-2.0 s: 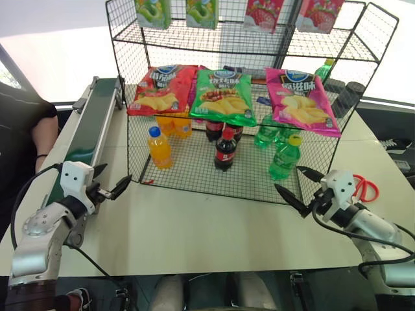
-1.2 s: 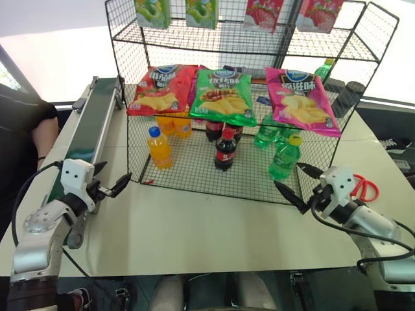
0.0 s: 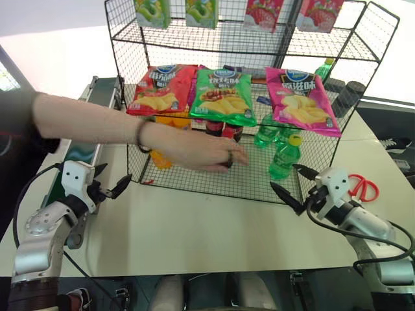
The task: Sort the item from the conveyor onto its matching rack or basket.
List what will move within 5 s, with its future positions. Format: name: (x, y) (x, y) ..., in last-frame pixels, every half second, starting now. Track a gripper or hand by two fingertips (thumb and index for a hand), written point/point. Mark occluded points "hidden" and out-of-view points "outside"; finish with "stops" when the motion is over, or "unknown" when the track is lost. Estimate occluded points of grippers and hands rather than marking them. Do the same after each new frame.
green soda bottle with yellow cap: (285, 159) (285, 159) (221, 153) (61, 82) (73, 57) (88, 68) (85, 81) (80, 95) (69, 115) (60, 138) (51, 159)
left gripper: (108, 163)/(132, 174) (109, 163)/(134, 174) (115, 160)/(139, 170) (115, 159)/(139, 169) (120, 159)/(143, 170) (124, 161)/(146, 173) (76, 164)/(102, 165) (51, 163)/(79, 159) (56, 159)/(87, 154) (56, 157)/(86, 154) (52, 161)/(73, 156)
right gripper: (270, 181)/(292, 164) (268, 180)/(290, 163) (268, 180)/(290, 162) (267, 179)/(289, 161) (265, 179)/(287, 161) (258, 179)/(280, 161) (228, 187)/(248, 165) (206, 196)/(222, 170) (204, 195)/(221, 169) stops
human hand: (228, 170)/(249, 163) (289, 154)/(313, 143) (212, 138)/(225, 134) (18, 33)/(37, 20) (56, 42)/(67, 36) (67, 62)/(76, 59) (37, 121)/(35, 123) (30, 185)/(21, 194) outside outside outside

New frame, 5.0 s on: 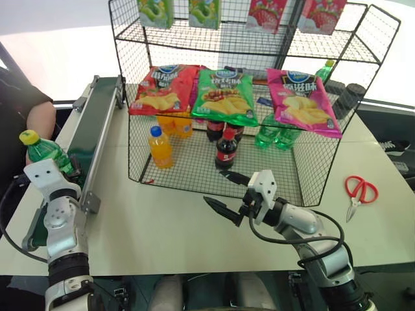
green soda bottle with yellow cap: (51, 159) (41, 133) (102, 148) (164, 164) (213, 176) (241, 169) (269, 163) (280, 161) stops
left gripper: (52, 161)/(73, 156) (47, 139)/(71, 135) (105, 150)/(124, 157) (162, 162)/(177, 180) (209, 171)/(219, 198) (207, 169)/(219, 195) (205, 166)/(219, 193) (204, 167)/(219, 192) (204, 168)/(219, 194) (189, 163)/(204, 186) (134, 168)/(153, 187)
right gripper: (203, 197)/(219, 171) (207, 196)/(222, 170) (207, 193)/(222, 169) (207, 191)/(222, 168) (207, 189)/(222, 168) (233, 177)/(252, 165) (259, 165)/(281, 161) (270, 160)/(294, 160) (269, 161)/(298, 157) (274, 165)/(305, 156) (292, 198)/(319, 182)

